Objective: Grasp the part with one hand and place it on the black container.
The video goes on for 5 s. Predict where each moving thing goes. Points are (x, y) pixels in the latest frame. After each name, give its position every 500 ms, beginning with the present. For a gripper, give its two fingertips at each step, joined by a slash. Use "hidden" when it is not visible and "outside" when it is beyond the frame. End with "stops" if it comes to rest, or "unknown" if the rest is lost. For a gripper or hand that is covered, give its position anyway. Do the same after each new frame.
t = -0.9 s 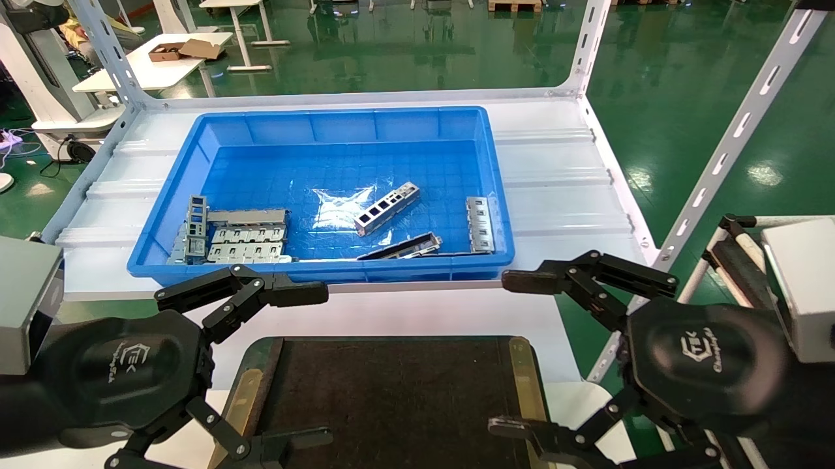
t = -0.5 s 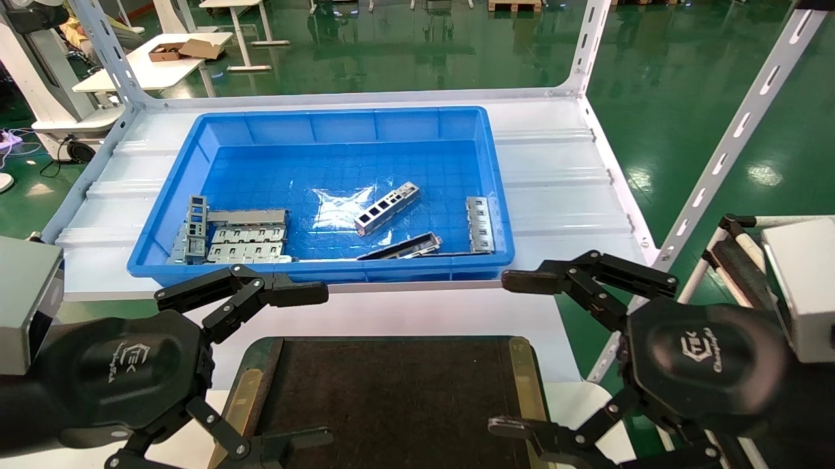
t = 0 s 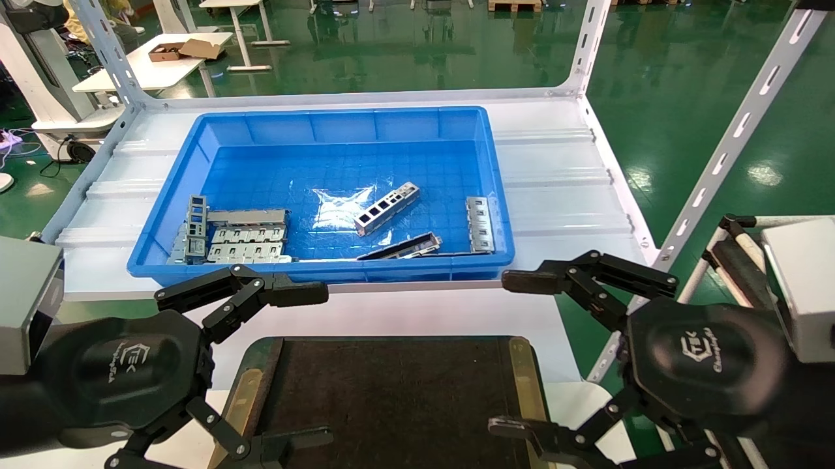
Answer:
perforated metal bracket: (388, 208) (388, 208) (388, 208) (388, 208) (388, 208) (387, 208) (386, 205) (384, 202) (393, 202) (416, 207) (440, 279)
robot's left gripper: (310, 426)/(310, 309) (318, 396)/(312, 291) (354, 292)/(331, 225) (383, 217)/(351, 177) (381, 211)/(348, 181) (378, 217)/(345, 190) (375, 220)/(349, 199) (372, 214)/(360, 205) (376, 201)/(369, 196) (390, 193)/(384, 188) (422, 295)/(418, 285)
robot's right gripper: (502, 426)/(502, 278) (502, 426)/(502, 278) (502, 426)/(502, 278) (502, 426)/(502, 278) (502, 426)/(502, 278) (499, 422)/(500, 280) (487, 401)/(489, 293) (475, 367)/(477, 318) (473, 347)/(473, 336) stops

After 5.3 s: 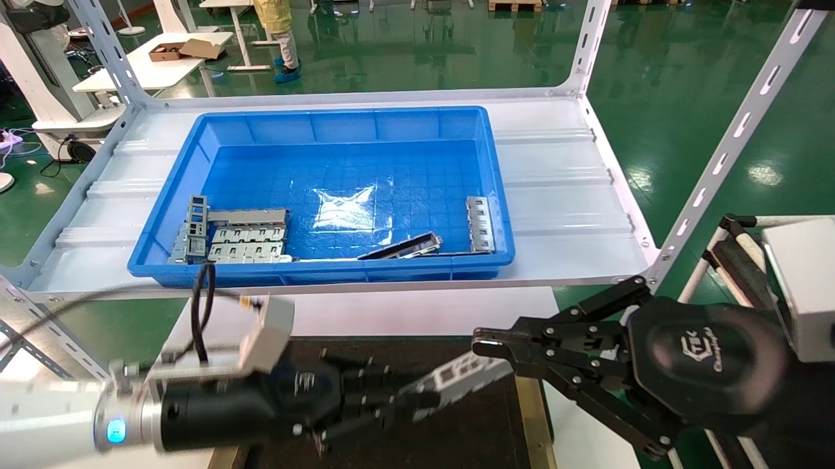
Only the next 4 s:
perforated metal bracket: (454, 382) (417, 412) (382, 382) (393, 384) (392, 386) (394, 392) (400, 398) stops
robot's left gripper: (417, 383)/(413, 372) (398, 419)/(391, 413) (381, 399)/(373, 398) (388, 400)/(380, 401) (390, 404)/(382, 405) (393, 409)/(385, 411) (403, 406)/(389, 406) (393, 429)/(364, 416) (355, 460)/(325, 424)
robot's right gripper: (473, 345)/(473, 338) (473, 345)/(473, 338) (473, 345)/(473, 338) (473, 345)/(473, 338) (473, 345)/(473, 338) (473, 347)/(473, 336) (475, 365)/(476, 319) (487, 401)/(489, 293) (499, 422)/(500, 280)

